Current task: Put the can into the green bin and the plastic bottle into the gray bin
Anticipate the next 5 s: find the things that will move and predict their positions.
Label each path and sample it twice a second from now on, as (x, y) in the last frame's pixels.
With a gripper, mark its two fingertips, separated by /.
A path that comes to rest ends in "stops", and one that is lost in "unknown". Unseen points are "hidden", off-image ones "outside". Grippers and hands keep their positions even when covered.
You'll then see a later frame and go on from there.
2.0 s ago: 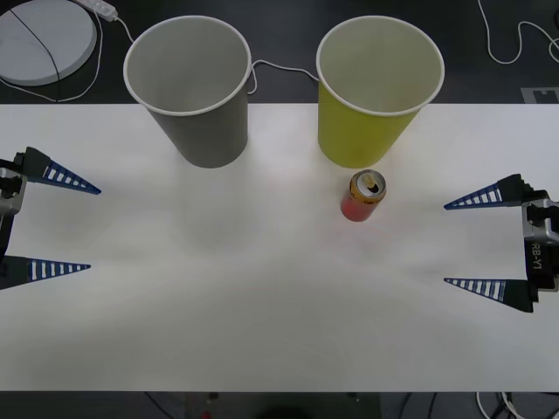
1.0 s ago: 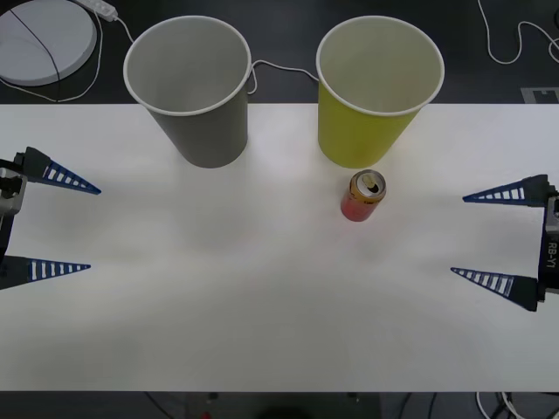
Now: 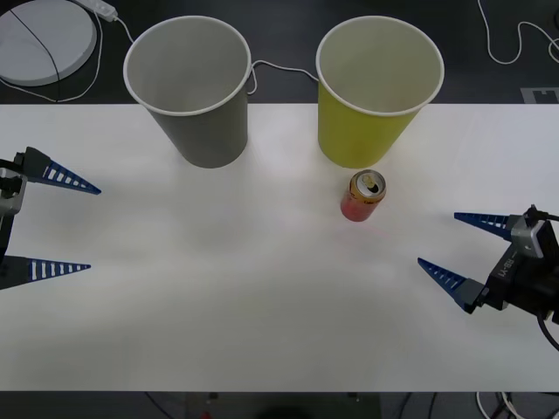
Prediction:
red and gold soda can: (363, 196) (363, 196) (363, 196) (363, 196) (363, 196) (363, 196) (363, 196) (363, 196) (363, 196) (370, 196) (396, 207)
robot's right gripper: (423, 263)/(456, 218) (409, 248)/(448, 213) (388, 239)/(428, 210) (375, 235)/(416, 210) (365, 222)/(408, 198) (353, 219)/(396, 193) (340, 210)/(382, 185) (332, 205)/(374, 179) (346, 197)/(361, 187) (354, 195)/(363, 188) (376, 207)/(384, 198)

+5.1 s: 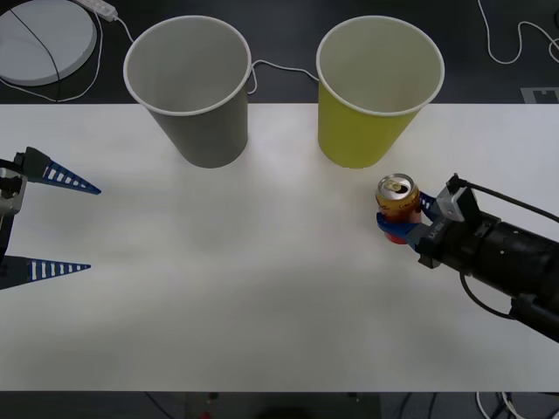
red and gold soda can: (399, 209) (434, 215) (476, 209) (522, 180) (529, 113) (491, 65) (442, 47) (406, 44) (394, 36) (374, 66) (354, 100)
robot's right gripper: (379, 209)/(388, 200) (409, 217)/(415, 205) (453, 221)/(458, 208) (498, 196)/(502, 182) (509, 128)/(513, 115) (469, 82)/(474, 69) (421, 59)/(427, 48) (382, 62)/(389, 52) (376, 50)/(384, 40) (372, 61)/(398, 22) (402, 45)/outside

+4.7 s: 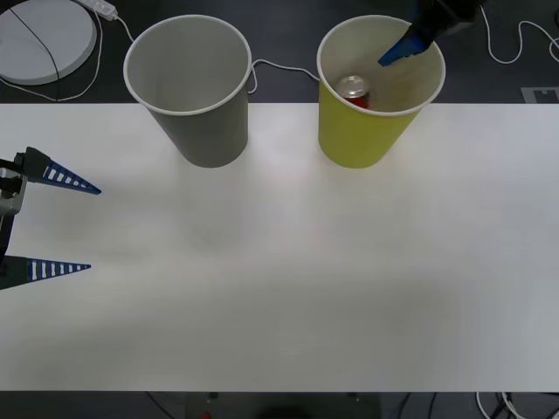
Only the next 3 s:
robot's right gripper: (382, 61)/(411, 13) (424, 29)/outside (487, 79)/(503, 13) (515, 161)/(515, 84) (511, 224)/(501, 147) (500, 256)/(492, 181) (487, 268)/(481, 195)

